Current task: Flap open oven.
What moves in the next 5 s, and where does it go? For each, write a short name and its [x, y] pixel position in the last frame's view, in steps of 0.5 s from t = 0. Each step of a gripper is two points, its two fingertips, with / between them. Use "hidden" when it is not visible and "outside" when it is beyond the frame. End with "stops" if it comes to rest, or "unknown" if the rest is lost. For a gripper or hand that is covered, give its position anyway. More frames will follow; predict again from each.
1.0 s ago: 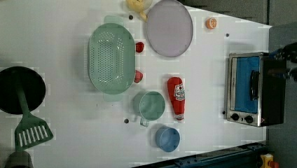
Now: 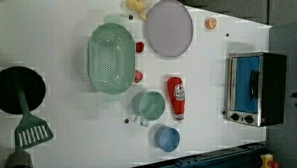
blue oven door with black handle: [247, 85] [247, 85] [247, 85] [247, 85] [247, 85] [247, 85] [247, 85] [242, 85] [235, 84] [228, 84] [222, 84]
robot gripper: [291, 96]/[292, 94] [284, 98]/[284, 95] [279, 90]/[279, 88] [266, 89]/[266, 87] [259, 89]/[259, 87] [254, 88]/[254, 86] [253, 89]/[253, 86] [241, 86]/[241, 84] [231, 86]/[231, 83] [221, 86]/[221, 83] [214, 84]/[214, 82]

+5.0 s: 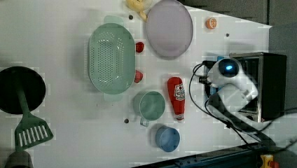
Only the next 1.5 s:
robot gripper: [214, 84]/[214, 82] [235, 88]/[235, 86] [257, 92]/[257, 90] [269, 94]/[269, 92]

